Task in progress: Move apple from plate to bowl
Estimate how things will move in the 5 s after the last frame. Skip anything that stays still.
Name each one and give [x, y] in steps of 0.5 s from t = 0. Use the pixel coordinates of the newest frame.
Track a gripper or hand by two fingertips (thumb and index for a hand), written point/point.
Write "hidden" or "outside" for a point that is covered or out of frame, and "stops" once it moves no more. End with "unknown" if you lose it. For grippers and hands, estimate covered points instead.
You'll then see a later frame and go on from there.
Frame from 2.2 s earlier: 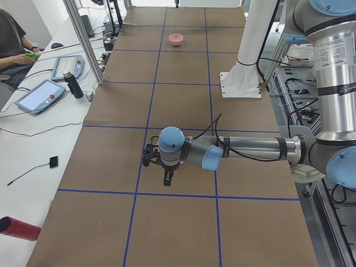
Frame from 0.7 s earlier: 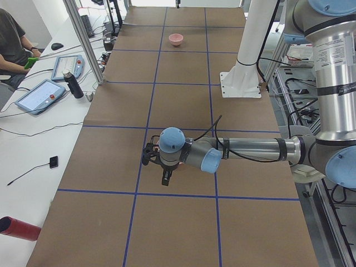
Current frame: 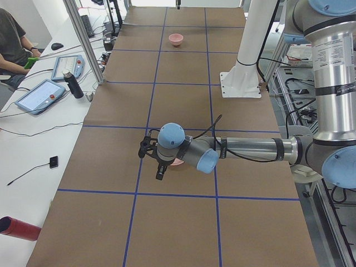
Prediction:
small pink bowl: [176, 39] [176, 39] [176, 39] [175, 39] [174, 39] [174, 39] [169, 50] [164, 61] [159, 73] [159, 76] [159, 77]
hand on the left: [29, 67]/[31, 70] [29, 67]/[31, 70] [29, 67]/[31, 70] [29, 67]/[31, 70] [29, 67]/[31, 70] [29, 67]/[31, 70] [27, 59]/[29, 62] [25, 50]/[28, 53] [24, 40]/[26, 44] [39, 52]/[43, 56] [58, 67]/[63, 73]
robot's left gripper: [160, 175]/[166, 157] [160, 174]/[166, 156] [160, 175]/[165, 157] [160, 175]/[165, 156] [159, 174]/[165, 156] [159, 172]/[165, 154] [163, 156]/[168, 140] [167, 151]/[171, 135] [168, 150]/[172, 135] [169, 149]/[173, 134] [170, 148]/[174, 134]
robot's right gripper: [178, 10]/[177, 6] [177, 16]/[176, 12] [176, 29]/[176, 25] [175, 37]/[174, 33] [175, 38]/[174, 37] [174, 38]/[174, 38] [169, 49]/[169, 49] [163, 64]/[163, 64] [162, 72]/[162, 71] [163, 74]/[163, 74] [162, 75]/[163, 73]

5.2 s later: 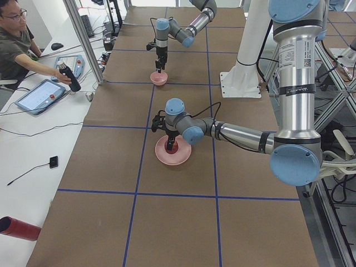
red apple: [172, 147] [172, 147] [173, 143] [170, 125] [163, 90] [161, 78] [159, 74] [159, 75] stops
black water bottle: [69, 77] [15, 44] [15, 48] [21, 54] [25, 56] [26, 56] [26, 56] stops
hand on the left: [65, 73]/[71, 80] [17, 40]/[22, 43] [19, 47]/[24, 50] [25, 55]/[29, 58] [27, 57]/[29, 60] [28, 57]/[30, 60] [28, 57]/[30, 60] [28, 57]/[30, 60] [28, 57]/[30, 60] outside outside
hand on the right: [38, 56]/[41, 58] [34, 49]/[38, 51] [23, 48]/[24, 51] [18, 49]/[19, 52] [21, 49]/[25, 51] [22, 48]/[27, 50] [22, 47]/[27, 49] [21, 45]/[26, 47] [21, 43]/[26, 45] [22, 43]/[27, 45] [24, 44]/[29, 47]
robot's left gripper: [170, 149]/[174, 135] [168, 151]/[171, 138] [168, 151]/[171, 140] [171, 136]/[174, 125] [162, 94]/[163, 84] [156, 77]/[157, 69] [157, 77]/[158, 69] stops
robot's right gripper: [160, 73]/[163, 71] [161, 58]/[167, 54] [164, 52]/[169, 48] [166, 43]/[169, 39] [170, 31]/[171, 27] stops

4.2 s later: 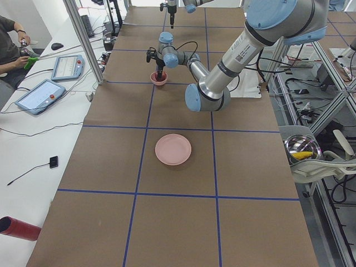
robot's left gripper: [158, 79]/[159, 71] [158, 79]/[160, 71] [159, 79]/[160, 69] [163, 95]/[167, 85] [157, 132]/[165, 121] [155, 164]/[165, 149] [156, 168]/[165, 153] [159, 170]/[167, 154] [158, 181]/[165, 164] [156, 185]/[163, 168] [160, 183]/[165, 165]
robot's right gripper: [172, 29]/[173, 24] [172, 29]/[173, 24] [172, 29]/[173, 24] [171, 26]/[172, 21] [172, 22]/[172, 17] [173, 19]/[173, 14] [174, 17]/[174, 13] [174, 17]/[174, 13] [175, 16]/[175, 12] [176, 11]/[176, 7] [178, 10]/[177, 5]

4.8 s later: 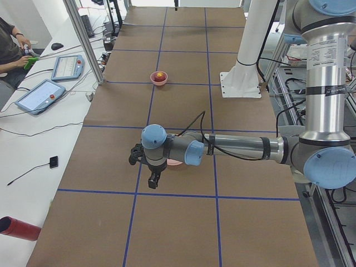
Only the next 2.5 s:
black water bottle: [27, 55] [25, 54] [24, 52] [23, 51] [29, 50] [33, 50]
hand on the left: [29, 56]/[31, 59] [28, 54]/[31, 57] [28, 51]/[30, 55] [27, 49]/[30, 52] [28, 46]/[32, 50] [28, 45]/[33, 48]
hand on the right: [23, 47]/[28, 48] [20, 45]/[26, 47] [18, 43]/[24, 46] [17, 41]/[23, 45] [25, 43]/[30, 47] [30, 43]/[36, 49]
robot's left gripper: [157, 184]/[164, 166] [162, 184]/[167, 165] [160, 181]/[165, 162] [157, 179]/[162, 160] [153, 177]/[159, 159] [149, 180]/[156, 161]

